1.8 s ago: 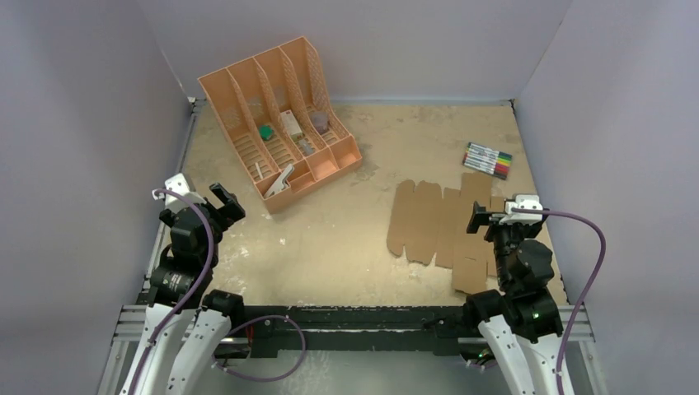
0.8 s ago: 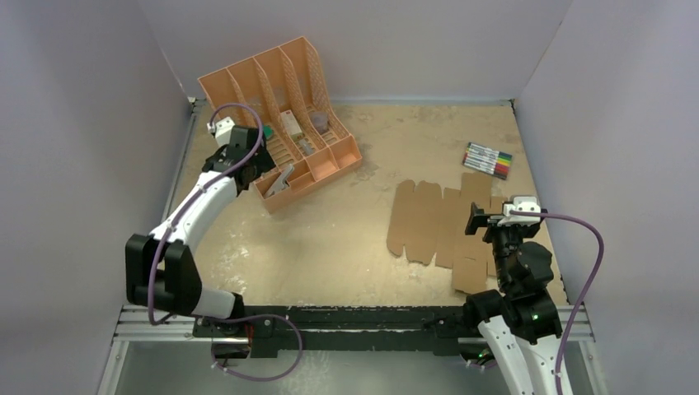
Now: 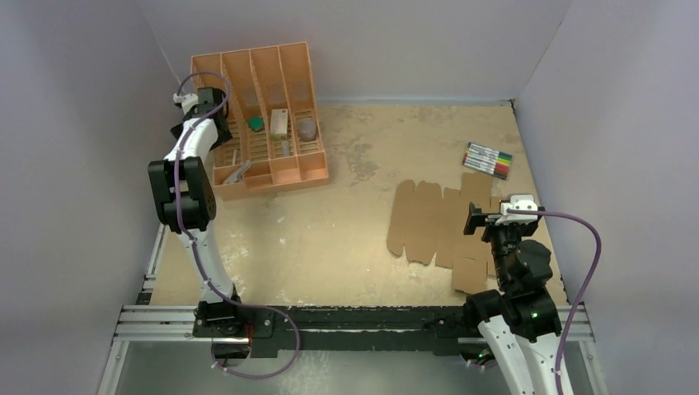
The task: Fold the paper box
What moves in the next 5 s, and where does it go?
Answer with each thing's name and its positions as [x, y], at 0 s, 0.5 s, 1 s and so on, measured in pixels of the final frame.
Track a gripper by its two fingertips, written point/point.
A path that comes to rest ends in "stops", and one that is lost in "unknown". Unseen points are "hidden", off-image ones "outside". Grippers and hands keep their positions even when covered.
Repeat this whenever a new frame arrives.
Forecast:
orange desk organizer: [261, 122] [252, 120] [252, 120] [250, 120] [245, 118] stops
brown cardboard box blank: [449, 228] [449, 228] [449, 228] [449, 228] [449, 228] [449, 228] [437, 226] [405, 222] [384, 224] [373, 226] [367, 230]
robot's left gripper: [190, 158]/[214, 144] [191, 152]/[217, 137] [282, 166]/[311, 156] [335, 170]/[363, 166] [306, 156]/[333, 152] [291, 154]/[318, 150] [294, 178]/[325, 175] [274, 202]/[306, 197] [296, 210]/[326, 208] [326, 224]/[352, 224] [330, 252]/[357, 252]
robot's right gripper: [472, 201]/[511, 199] [470, 202]/[509, 199] [469, 202]/[507, 199] [468, 202]/[506, 199] [459, 196]/[496, 193] [434, 206]/[465, 213] [424, 215]/[454, 222] [382, 220]/[410, 219] [363, 218]/[392, 214] [393, 229]/[423, 232] [379, 213]/[407, 211]

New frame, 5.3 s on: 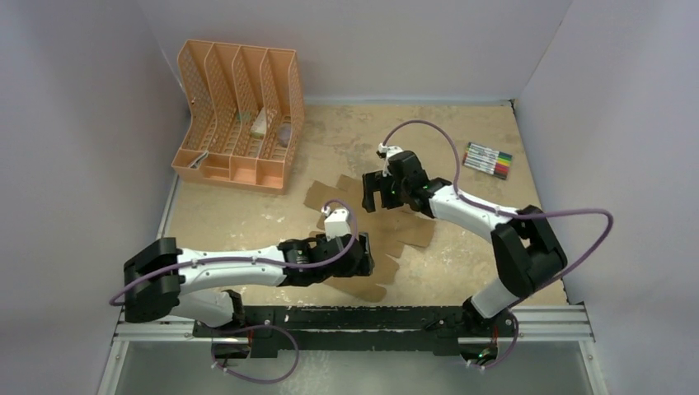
robot's left gripper: [344, 260]/[372, 260] [284, 198]/[315, 190] [294, 201]/[323, 201] [300, 229]/[325, 227] [320, 237]/[343, 234] [309, 233]/[333, 231] [307, 235]/[331, 233] [311, 235]/[333, 233] [306, 220]/[330, 219] [296, 186]/[320, 187] [326, 177]/[342, 182]
robot's right gripper: [365, 203]/[391, 197] [398, 187]/[424, 188] [400, 203]/[422, 206] [405, 201]/[415, 202] [399, 186]/[411, 185] [380, 171]/[394, 163] [359, 191]/[366, 183] [364, 195]/[365, 194] [365, 191]/[365, 191] [370, 186]/[370, 186] [371, 185]/[371, 185]

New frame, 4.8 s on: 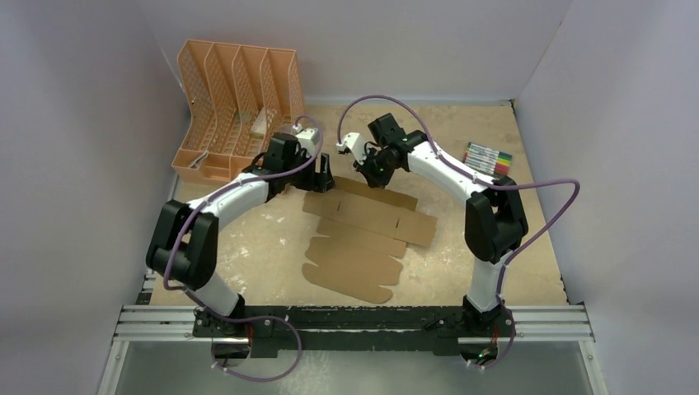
robot's left gripper: [316, 180]/[335, 184] [336, 176]/[346, 180] [344, 192]/[353, 194] [315, 208]/[330, 207] [318, 220]/[332, 219] [329, 223]/[338, 221] [333, 214]/[342, 213] [301, 185]/[315, 186] [309, 185]/[322, 188] [312, 185]/[322, 188] [313, 180]/[321, 183]

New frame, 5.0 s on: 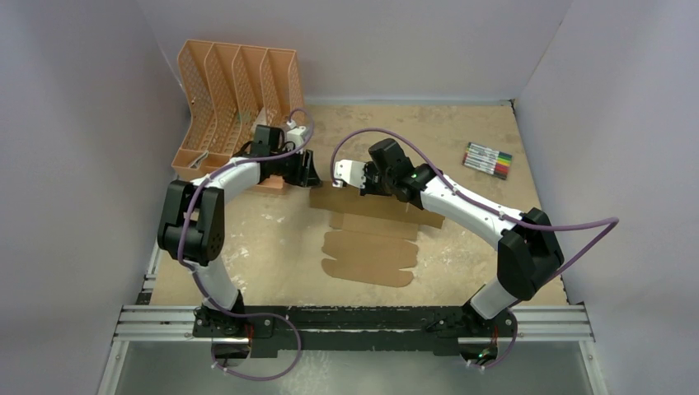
brown cardboard box blank: [374, 228] [379, 223] [382, 208] [386, 213] [384, 218] [383, 223] [387, 224] [398, 223] stops
robot's left gripper: [313, 181]/[321, 183] [321, 181]/[322, 182] [326, 178]/[327, 179] [333, 193]/[335, 193] [335, 201]/[337, 201] [338, 207]/[342, 207] [345, 208]/[352, 208] [351, 217]/[358, 217] [335, 210]/[354, 209] [315, 219]/[336, 214] [329, 226]/[335, 225]
robot's right gripper: [374, 179]/[374, 179] [376, 170]/[376, 170] [378, 164]/[378, 164] [374, 176]/[374, 176] [371, 190]/[371, 190] [372, 199]/[372, 199] [375, 201]/[375, 201] [368, 200]/[368, 200] [382, 188]/[390, 174] [390, 180]/[407, 159] [385, 176]/[398, 155]

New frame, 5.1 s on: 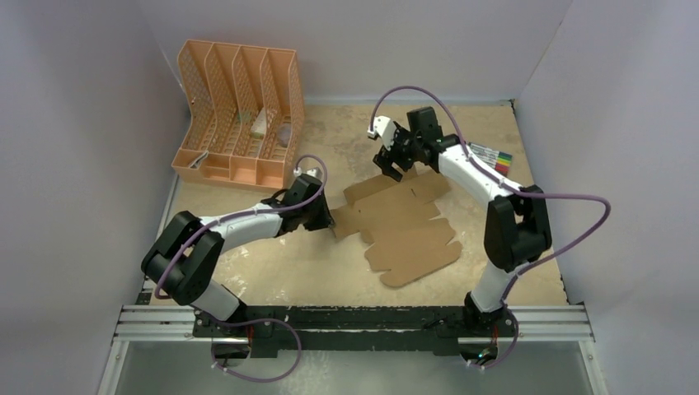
brown cardboard box blank: [400, 225] [385, 231] [376, 232] [374, 232] [374, 230] [374, 226] [386, 209] [388, 212] [385, 219] stops
robot's left gripper: [332, 223]/[334, 222] [325, 208]/[326, 208] [321, 204]/[323, 205] [321, 203]/[323, 203] [321, 201]/[323, 201] [324, 197]/[325, 198] [337, 178]/[338, 179] [340, 191]/[342, 191] [346, 211]/[349, 211] [341, 217]/[348, 219] [308, 159]/[324, 159]
robot's right gripper: [384, 172]/[395, 151] [384, 175]/[388, 158] [382, 181]/[384, 166] [383, 175]/[386, 159] [385, 186]/[386, 177] [386, 182]/[386, 182] [399, 164]/[399, 164] [397, 174]/[397, 174] [391, 181]/[391, 181] stops

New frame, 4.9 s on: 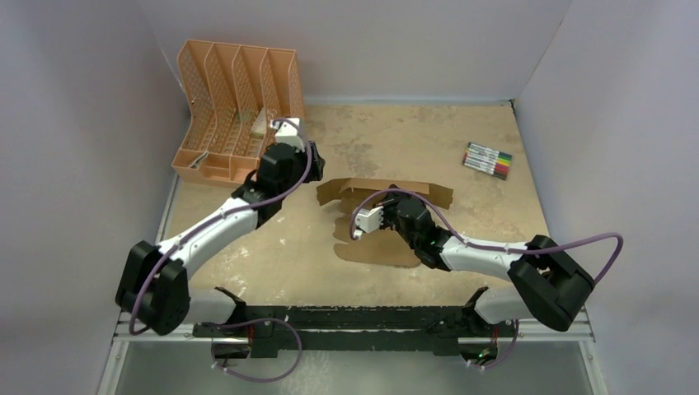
brown cardboard box blank: [382, 219] [383, 220] [384, 220] [384, 222] [380, 225] [378, 227] [378, 226] [375, 226] [374, 226] stops
robot's left gripper: [307, 161]/[323, 161] [320, 180]/[329, 181] [326, 199]/[333, 200] [341, 208]/[348, 210] [339, 209]/[348, 211] [335, 204]/[346, 207] [337, 200]/[348, 203] [337, 196]/[348, 199] [338, 195]/[348, 198] [336, 193]/[346, 194] [333, 190]/[339, 190]
robot's right gripper: [390, 186]/[390, 186] [389, 186]/[389, 186] [388, 186]/[388, 186] [385, 189]/[385, 189] [382, 196]/[382, 196] [383, 199]/[383, 199] [383, 200]/[383, 200] [381, 198]/[381, 198] [379, 200]/[379, 200] [377, 200]/[377, 200] [371, 200]/[371, 200]

